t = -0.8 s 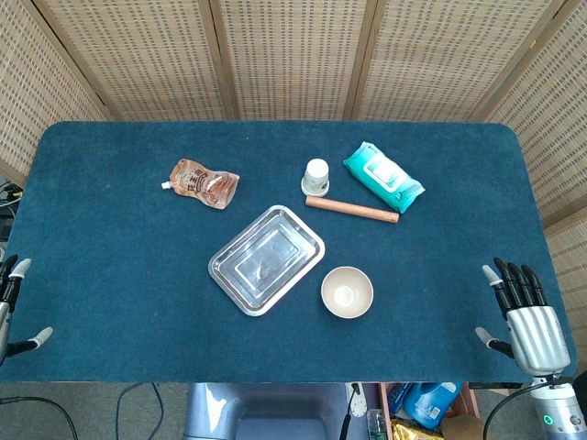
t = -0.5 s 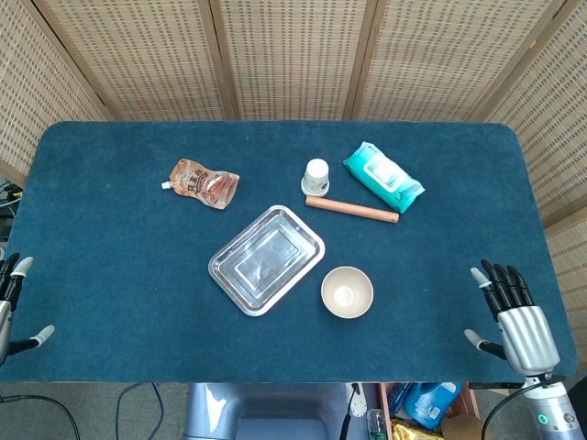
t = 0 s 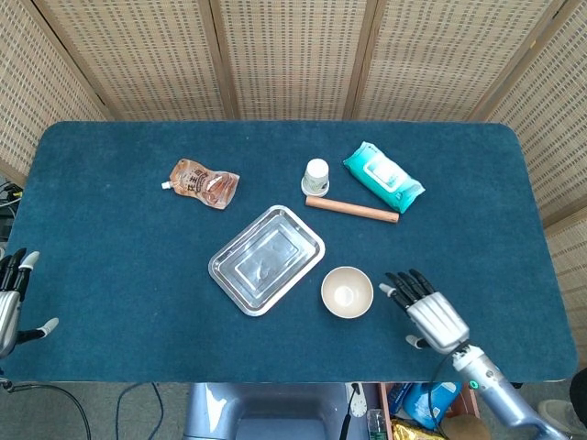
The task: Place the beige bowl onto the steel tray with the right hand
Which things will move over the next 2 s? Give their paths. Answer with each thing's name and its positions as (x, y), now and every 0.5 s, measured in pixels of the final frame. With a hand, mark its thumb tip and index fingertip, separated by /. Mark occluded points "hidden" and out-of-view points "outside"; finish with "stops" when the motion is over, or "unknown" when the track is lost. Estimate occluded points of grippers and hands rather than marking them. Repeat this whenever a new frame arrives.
beige bowl: (347, 292) (350, 291) (345, 286) (293, 264) (270, 246)
left robot hand: (57, 320)/(38, 253) (57, 318)/(38, 252) (57, 317)/(37, 251) (52, 312)/(29, 247) (48, 310)/(23, 245)
right robot hand: (408, 338)/(382, 286) (385, 323)/(369, 291) (359, 307)/(351, 290) (310, 283)/(299, 268) (284, 264)/(274, 249)

